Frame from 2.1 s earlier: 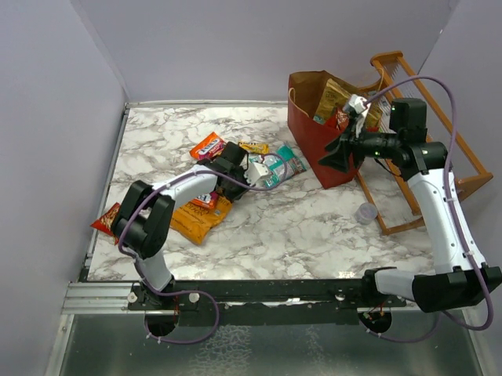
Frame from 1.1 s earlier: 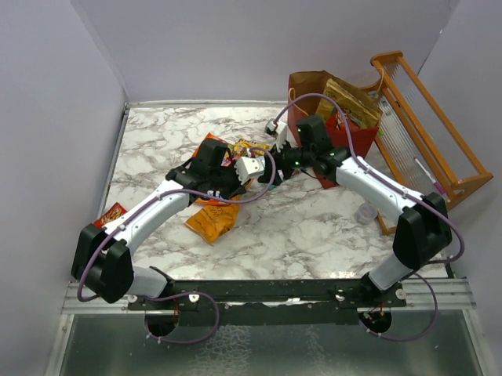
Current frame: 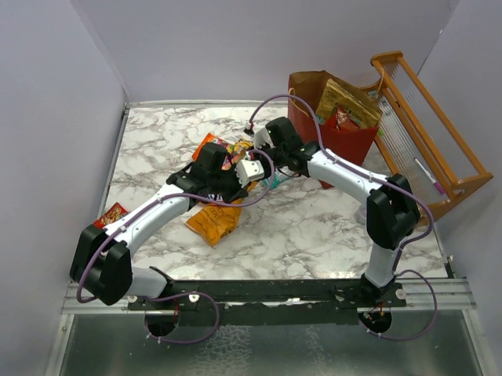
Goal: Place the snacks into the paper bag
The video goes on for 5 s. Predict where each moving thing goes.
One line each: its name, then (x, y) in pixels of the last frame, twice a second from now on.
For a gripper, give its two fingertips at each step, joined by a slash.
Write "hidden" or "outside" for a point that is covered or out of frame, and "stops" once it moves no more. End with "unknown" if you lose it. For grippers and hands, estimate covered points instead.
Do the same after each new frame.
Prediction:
orange Kettle chips bag: (223, 210) (236, 195) (257, 164) (282, 133) (337, 103) (366, 92) (362, 70) (342, 65) (328, 89) (328, 109) (333, 114)
robot's left gripper: (248, 194)/(248, 194) (230, 176)/(237, 191) (199, 159)/(216, 177) (189, 153)/(209, 169) (190, 153)/(210, 168) (191, 155)/(211, 170) (191, 156)/(211, 171) stops
robot's right gripper: (246, 177)/(247, 176) (253, 161)/(253, 160) (264, 138)/(265, 137) (295, 101)/(296, 100) (355, 69)/(357, 68) (392, 48)/(394, 47) (384, 22)/(386, 21) (360, 20)/(362, 19) (336, 58)/(338, 57) (341, 95)/(342, 95) (347, 105)/(355, 100)

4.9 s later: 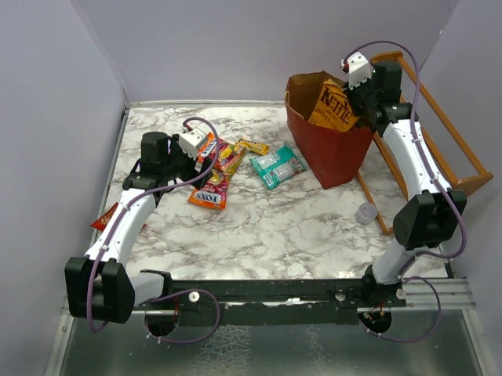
orange Fox's candy bag: (221, 154) (221, 154) (221, 154) (221, 154) (221, 154) (221, 154) (221, 154) (224, 154) (217, 148) (223, 143) (263, 172)
robot's left gripper: (193, 158)/(213, 173) (190, 158)/(211, 173) (184, 159)/(206, 171) (170, 156)/(193, 163) (180, 151)/(199, 156) (187, 150)/(203, 152) (196, 154)/(205, 154) (205, 157)/(206, 156) (204, 150)/(204, 150) (210, 125)/(211, 126) (255, 166)/(255, 167)
robot's right gripper: (349, 102)/(353, 99) (342, 105)/(361, 92) (333, 108)/(355, 90) (302, 146)/(315, 124) (298, 169)/(306, 147) (298, 173)/(306, 151) (299, 173)/(307, 152) (300, 176)/(309, 155) stops

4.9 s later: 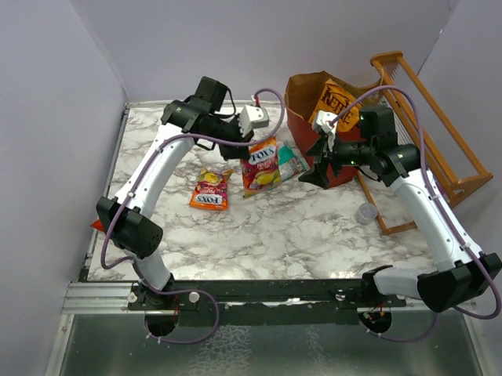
orange Fox's candy bag: (260, 167) (274, 193) (273, 194) (271, 196) (274, 194) (291, 180) (318, 135) (340, 97) (331, 96) (315, 107) (310, 118)
robot's left gripper: (250, 157)/(250, 157) (269, 186)/(269, 187) (267, 187)/(267, 188) (266, 189)/(266, 190) (264, 191)/(264, 193) (253, 178)/(252, 192) (227, 149)/(234, 173) (215, 142)/(228, 170) (212, 142)/(226, 170) (209, 142)/(224, 169) (207, 144)/(223, 172)
robot's right gripper: (299, 177)/(306, 154) (298, 190)/(303, 166) (292, 192)/(293, 167) (288, 192)/(285, 176) (285, 187)/(285, 186) (301, 170)/(301, 168) (332, 126)/(332, 125) (353, 80)/(354, 79) (335, 80)/(336, 80) (316, 98)/(317, 97) (317, 105)/(322, 103)

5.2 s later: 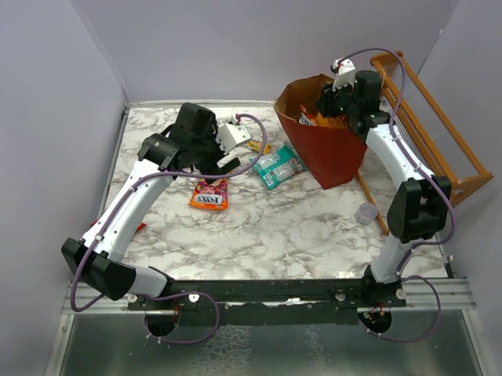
orange Kettle chips bag: (336, 121) (336, 121) (336, 115) (336, 110) (336, 110) (336, 110) (336, 110) (337, 110) stops
orange Fox's candy bag: (210, 189) (210, 189) (211, 189) (211, 189) (213, 190) (213, 184) (215, 176) (235, 191) (248, 190) (254, 181) (254, 180)
robot's left gripper: (207, 146)/(222, 172) (200, 152)/(217, 176) (191, 182)/(203, 207) (191, 189)/(198, 210) (192, 196)/(196, 210) (196, 206)/(196, 207) (202, 189)/(202, 190) (216, 181)/(217, 181) (225, 181)/(225, 182) (233, 181)/(234, 182) (237, 183)/(237, 183)
robot's right gripper: (316, 104)/(325, 100) (317, 99)/(329, 93) (316, 112)/(326, 104) (317, 121)/(327, 112) (318, 124)/(328, 115) (318, 126)/(328, 117) (313, 135)/(320, 123) (299, 158)/(301, 145) (284, 177)/(283, 164) (275, 179)/(274, 165) (270, 173)/(270, 159)

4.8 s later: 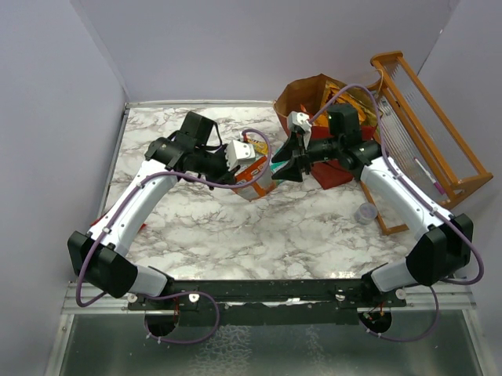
orange Kettle chips bag: (340, 110) (342, 111) (342, 111) (342, 111) (342, 111) (340, 110) (338, 113) (336, 118) (337, 120) hidden (337, 121)
orange Fox's candy bag: (309, 122) (309, 122) (309, 122) (309, 122) (309, 122) (309, 122) hidden (309, 122) (309, 123) (300, 125) (293, 126)
orange Fox's candy bag: (256, 179) (252, 182) (255, 187) (258, 190) (260, 190) (274, 175) (305, 125) (325, 88) (324, 90) (315, 107) (304, 118)
robot's left gripper: (236, 182)/(236, 183) (240, 185)/(240, 185) (242, 192)/(242, 192) (243, 191)/(243, 191) (241, 186)/(242, 190) (220, 161)/(226, 181) (203, 149)/(218, 171) (196, 146)/(214, 167) (196, 148)/(214, 169) (197, 151)/(214, 171) (197, 152)/(214, 173)
robot's right gripper: (272, 176)/(271, 161) (266, 174)/(267, 158) (266, 177)/(266, 157) (264, 182)/(262, 175) (267, 183)/(267, 182) (284, 169)/(284, 168) (316, 123)/(316, 122) (338, 79)/(340, 78) (329, 83)/(330, 83) (323, 105)/(325, 104) (321, 105)/(334, 99)

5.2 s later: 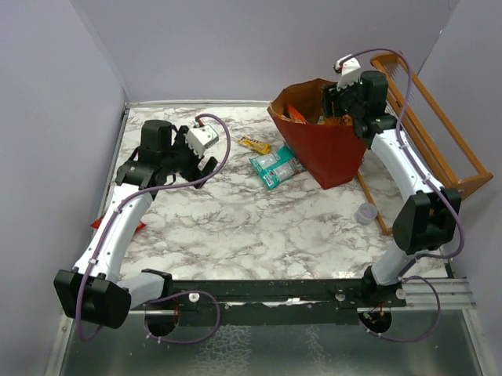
orange Kettle chips bag: (337, 121) (337, 117) (336, 112) stops
small red snack packet: (116, 222) (116, 222) (116, 222) hidden (124, 225) (138, 214) (161, 197) (184, 182) (210, 177) (234, 174) (241, 178)
robot's left gripper: (196, 153)/(214, 173) (186, 160)/(206, 176) (140, 194)/(163, 205) (110, 228)/(131, 239) (115, 240)/(127, 246) (131, 237)/(132, 237) (152, 216)/(153, 216) (177, 197)/(178, 197) (204, 188)/(205, 188) (230, 192)/(230, 192) (241, 195)/(241, 196)
robot's right gripper: (321, 102)/(336, 95) (322, 108)/(337, 96) (322, 129)/(336, 115) (320, 140)/(334, 126) (320, 144)/(334, 130) (319, 144)/(334, 130) (312, 151)/(323, 135) (308, 156)/(314, 138) (293, 166)/(295, 144) (277, 183)/(275, 160) (266, 187)/(262, 165)

